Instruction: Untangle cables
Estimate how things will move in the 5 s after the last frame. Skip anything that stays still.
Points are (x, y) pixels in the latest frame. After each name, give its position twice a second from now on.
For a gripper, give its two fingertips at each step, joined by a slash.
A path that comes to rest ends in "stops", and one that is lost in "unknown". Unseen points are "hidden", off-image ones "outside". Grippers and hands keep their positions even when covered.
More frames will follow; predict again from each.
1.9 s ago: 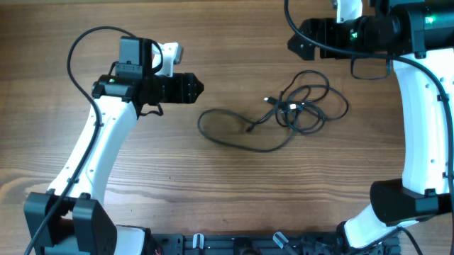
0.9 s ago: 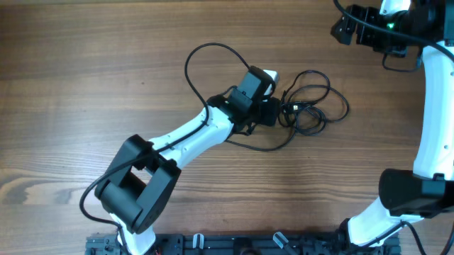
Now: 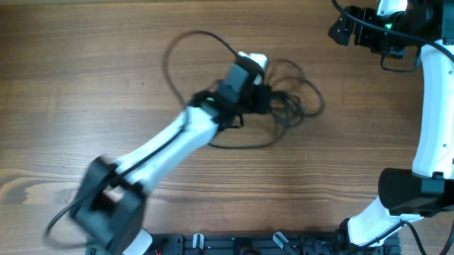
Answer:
short black cable: (282, 105) (261, 76) (259, 74) (254, 86) (255, 96) (262, 100) (267, 112) (260, 106) stops
long black cable: (257, 119) (236, 88) (233, 84) (226, 91) (228, 72) (218, 73) (221, 114) (209, 118) (202, 117) stops
medium black cable: (289, 96) (257, 71) (254, 67) (247, 74) (239, 67) (232, 76) (236, 114) (230, 130) stops
robot's left gripper: (267, 92)/(267, 92) (243, 49)/(243, 49) (239, 43)/(239, 43) (239, 44)/(239, 44) (227, 12)/(227, 12) (192, 18)/(192, 18) (182, 91)/(205, 81) (198, 101)/(227, 95) (237, 111)/(253, 111) (240, 117)/(251, 117) (234, 113)/(249, 113)
robot's right gripper: (328, 33)/(364, 42) (277, 47)/(303, 51) (254, 60)/(274, 63) (231, 60)/(250, 79) (253, 83)/(256, 84) (263, 82)/(263, 82) (262, 61)/(279, 63) (261, 59)/(286, 61) (264, 60)/(293, 63) stops

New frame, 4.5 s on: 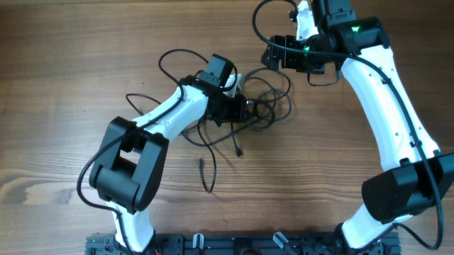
short black cable: (259, 105) (259, 105) (259, 105) (254, 87) (248, 69) (254, 62) (252, 71) (256, 76) (259, 81) stops
long black cable: (202, 117) (202, 117) (202, 117) (202, 110) (202, 103) (202, 108) (199, 110) (210, 109) (220, 108) stops
medium black cable: (228, 133) (229, 133) (230, 133) (226, 123) (221, 113) (231, 115) (230, 115) (239, 115) (247, 115) stops
robot's left gripper: (240, 117)/(251, 117) (234, 113)/(249, 113) (238, 112)/(251, 113) (246, 116)/(246, 116) (246, 72)/(246, 72) (247, 46)/(247, 45) (208, 17)/(206, 12) (208, 56)/(212, 48) (232, 92)/(250, 90) (217, 89)/(237, 88) (213, 79)/(234, 78)
robot's right gripper: (263, 60)/(293, 63) (263, 60)/(293, 64) (263, 61)/(294, 65) (264, 62)/(294, 67) (263, 59)/(293, 63) (268, 67)/(277, 67) (280, 66)/(281, 67) (273, 55)/(306, 65) (290, 54)/(323, 63) stops

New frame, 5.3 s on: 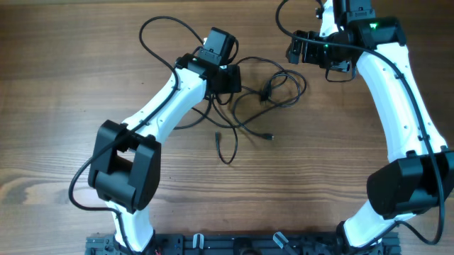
short black cable: (259, 81) (259, 81) (253, 63) (253, 37) (252, 35) (244, 36) (253, 24) (264, 21) (266, 24) (268, 31) (267, 46)
long black cable: (220, 108) (220, 108) (209, 105) (200, 104) (198, 104) (195, 103) (196, 101) (206, 102) (217, 108) (223, 113) (223, 113)
medium black cable: (247, 115) (247, 115) (240, 107) (233, 102) (230, 101) (227, 99) (232, 95) (255, 104) (277, 118) (280, 124) (280, 124)
robot's left gripper: (220, 84)/(238, 83) (232, 84)/(232, 84) (234, 60)/(234, 60) outside outside outside outside (216, 18)/(216, 17) (213, 32)/(213, 32) (224, 40)/(224, 39) (250, 43)/(271, 43)
robot's right gripper: (287, 54)/(321, 60) (287, 55)/(321, 61) (287, 53)/(320, 59) (286, 50)/(320, 56) (270, 48)/(299, 51) (240, 45)/(258, 35) (241, 29)/(244, 29) outside (329, 16)/(329, 17) (308, 8)/(311, 10) (283, 31)/(284, 32)

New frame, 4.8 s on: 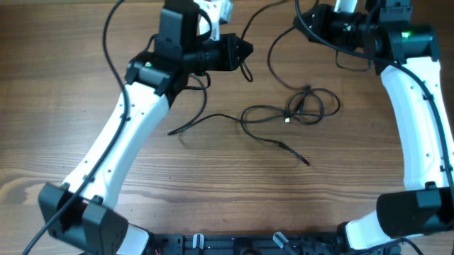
short black cable: (271, 43) (260, 52) (252, 63) (248, 74) (250, 79) (240, 81) (230, 87) (223, 96) (221, 105) (238, 71) (376, 28)
long black cable: (223, 113) (223, 113) (223, 113) (223, 113) (223, 115) (223, 116) (223, 116) (222, 118) (220, 122) stops
robot's left gripper: (250, 48)/(253, 48) (252, 44)/(276, 45) (252, 44)/(275, 45) (251, 46)/(273, 46) (227, 44)/(249, 40) (209, 50)/(231, 46) (193, 46)/(215, 39) (167, 45)/(188, 35) (167, 48)/(188, 38) (167, 51)/(187, 41) (166, 52)/(187, 41)
robot's right gripper: (293, 23)/(296, 24) (265, 36)/(272, 41) (254, 32)/(259, 38) (243, 40)/(245, 42) (250, 42)/(251, 42) (275, 57)/(284, 61) (231, 71)/(256, 71) (204, 80)/(224, 85) (205, 100)/(207, 100) (229, 61)/(230, 61) outside

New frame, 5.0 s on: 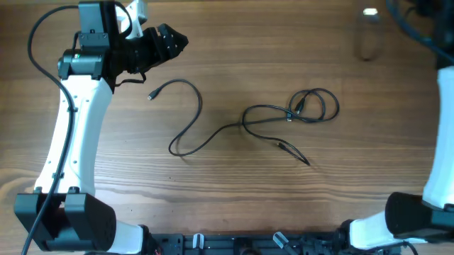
short black cable: (376, 28) (418, 43) (428, 45) (422, 55) stops
long black cable: (220, 122) (220, 122) (220, 122) (220, 122) (220, 122) (220, 122) (220, 122) (220, 122) (220, 120) (211, 106) (226, 106)
medium black cable: (280, 124) (280, 124) (280, 124) (280, 124) (280, 124) (280, 124) (280, 124) (280, 124) (284, 94) (277, 44) (304, 60)
robot's left gripper: (166, 52)/(187, 41) (166, 53)/(187, 42) (166, 53)/(187, 42) (166, 53)/(187, 42) (161, 53)/(183, 41) (148, 55)/(174, 42) (139, 60)/(166, 46) (138, 62)/(166, 47) (138, 63)/(166, 49) (138, 63)/(166, 49) (144, 63)/(173, 50)
robot's right gripper: outside outside outside (411, 20)/(440, 38) (384, 13)/(414, 32) (283, 55)/(315, 58) (268, 119)/(297, 114) (266, 144)/(272, 143) (257, 78)/(258, 78) (274, 7)/(275, 7) (302, 29)/(302, 29)

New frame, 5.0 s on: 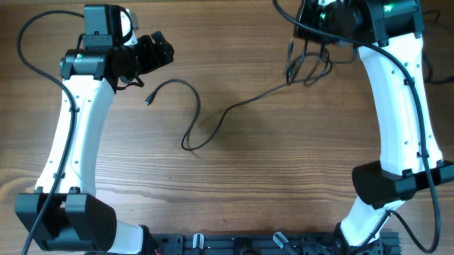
long black cable: (226, 106) (228, 110) (228, 110) (228, 110) (228, 110) (228, 113) (224, 117) (217, 117) (209, 118) (220, 127) (223, 131)
medium black cable: (304, 60) (290, 67) (273, 65) (273, 65) (272, 67) (267, 75) (263, 78) (261, 66) (260, 55) (305, 74) (315, 82)
robot's right gripper: (302, 29)/(302, 29) (276, 38)/(286, 41) (291, 62)/(323, 70) (277, 78)/(299, 75) (285, 88)/(286, 88) (299, 103)/(299, 103) (261, 84)/(262, 84) (262, 50)/(262, 50) (294, 58)/(294, 59) (327, 95)/(327, 96) (317, 75)/(317, 75)

